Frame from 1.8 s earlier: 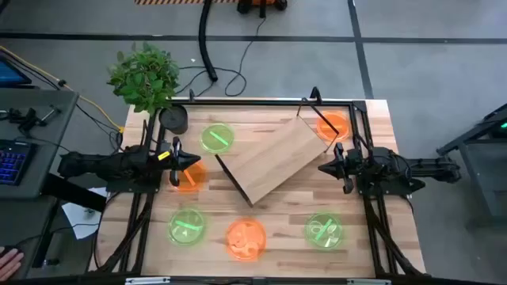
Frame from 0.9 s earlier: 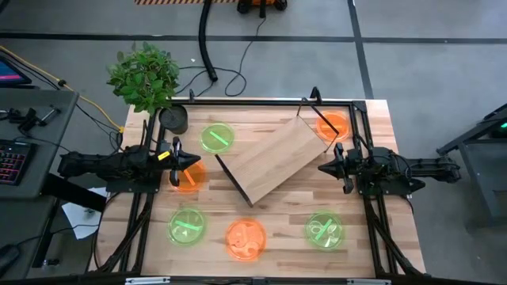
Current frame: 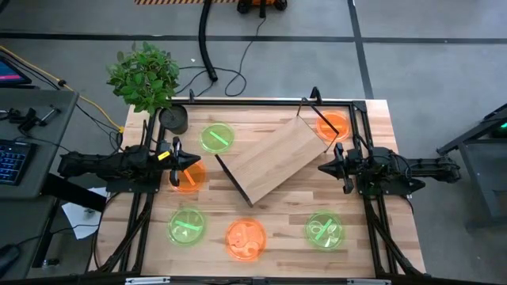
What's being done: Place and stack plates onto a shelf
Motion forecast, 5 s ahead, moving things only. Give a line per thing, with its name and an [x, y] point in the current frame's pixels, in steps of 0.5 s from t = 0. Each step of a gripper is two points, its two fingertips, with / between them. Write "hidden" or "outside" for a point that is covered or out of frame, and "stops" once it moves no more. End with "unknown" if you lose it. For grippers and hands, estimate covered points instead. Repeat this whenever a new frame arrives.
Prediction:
robot's right gripper: [318, 168]/[318, 168] [318, 168]/[318, 168] [318, 168]/[318, 168] [318, 168]/[318, 168] [318, 157]/[318, 157] [346, 125]/[346, 125] [361, 86]/[361, 86] [354, 99]/[362, 104] [347, 127]/[356, 134] [340, 134]/[346, 142] [342, 135]/[346, 140]

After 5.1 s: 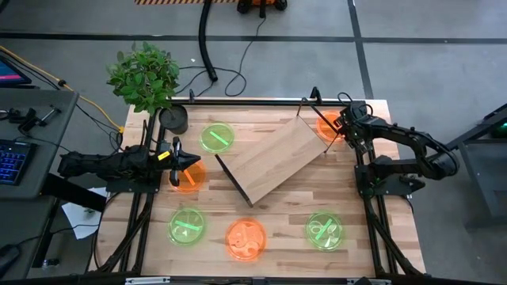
orange plastic plate: [333, 126] [335, 126] [333, 124] [331, 122] [330, 122] [330, 122] [332, 121] [328, 120] [330, 108] [330, 89] [317, 92]
robot's right gripper: [342, 135]/[346, 140] [346, 137]/[346, 137] [347, 128]/[347, 128] [346, 128]/[346, 128] [344, 131]/[349, 137] [341, 129]/[345, 134] [347, 129]/[347, 129] [346, 118]/[346, 118] [349, 111]/[349, 111] [350, 94]/[350, 94] [335, 80]/[335, 80]

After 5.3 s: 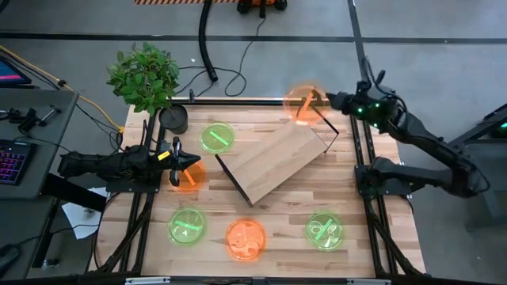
orange plastic plate: [306, 104] [295, 138] [299, 146] [300, 144] stops
robot's right gripper: [326, 96]/[326, 96] [311, 132]/[311, 132] [319, 143]/[319, 143] [318, 141]/[318, 141] [317, 141]/[318, 142] [312, 144]/[319, 147] [319, 188]/[325, 184] [338, 219]/[343, 215] [332, 222]/[337, 218] [331, 223]/[335, 220] [333, 222]/[333, 222]

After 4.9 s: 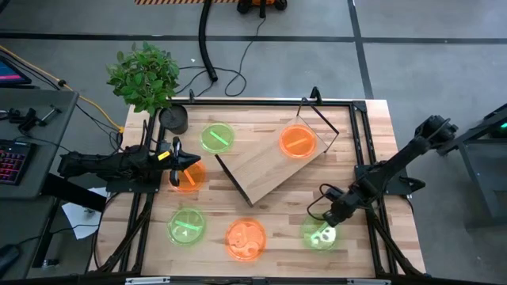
green plastic plate: [320, 232] [311, 239] [311, 239] [310, 240] [308, 242] [304, 235] [289, 198] [275, 162] [264, 162] [260, 164] [260, 162]
robot's right gripper: [334, 221]/[334, 221] [325, 220]/[325, 220] [322, 211]/[322, 211] [322, 225]/[327, 220] [317, 232]/[321, 228] [319, 235]/[319, 235] [307, 227]/[307, 227] [292, 156]/[292, 156] [281, 161]/[281, 161] [277, 158]/[278, 158] [274, 155]/[282, 155]

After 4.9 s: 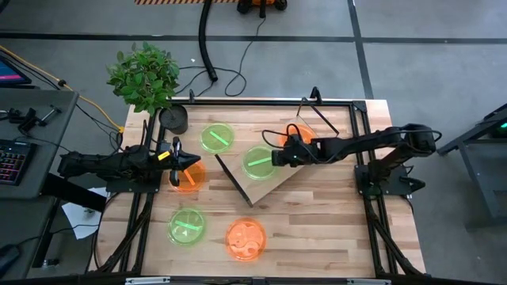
orange plastic plate: [188, 175] [188, 175] [188, 175] [188, 175] [188, 175] [188, 175] [185, 174] [182, 179] [183, 193] [226, 162] [265, 137]
robot's left gripper: [201, 158]/[201, 158] [201, 158]/[201, 158] [200, 157]/[200, 157] [188, 137]/[187, 137] [187, 180]/[190, 185] [196, 182]/[202, 187] [195, 183]/[201, 188] [196, 188]/[196, 189] [183, 200]/[183, 200] [186, 166]/[186, 166] [255, 145]/[255, 145]
robot's right gripper: [274, 159]/[281, 160] [286, 137]/[294, 134] [312, 122]/[318, 118] [316, 119]/[322, 116] [317, 122]/[324, 119] [318, 124]/[325, 121] [319, 125]/[326, 122] [319, 125]/[326, 122] [319, 125]/[326, 122] [318, 124]/[325, 121] [316, 115]/[321, 111]

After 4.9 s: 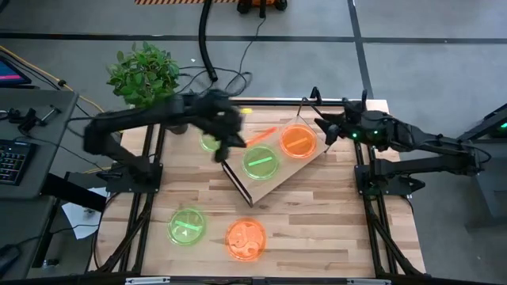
orange plastic plate: [260, 137] [288, 135] [303, 136] [299, 139] stops
robot's left gripper: [246, 146]/[246, 146] [281, 144]/[281, 144] [291, 147]/[291, 147] [289, 147]/[289, 149] [288, 143]/[287, 151] [264, 119]/[265, 128] [221, 117]/[221, 125] [216, 116]/[216, 123] stops
robot's right gripper: [315, 120]/[321, 116] [327, 100]/[331, 95] [326, 99]/[330, 95] [326, 99]/[330, 94] [326, 99]/[330, 94] [314, 107]/[317, 102] [300, 127]/[302, 122] [294, 183]/[297, 178] [271, 226]/[278, 225] [258, 238]/[266, 236] [262, 235]/[263, 235]

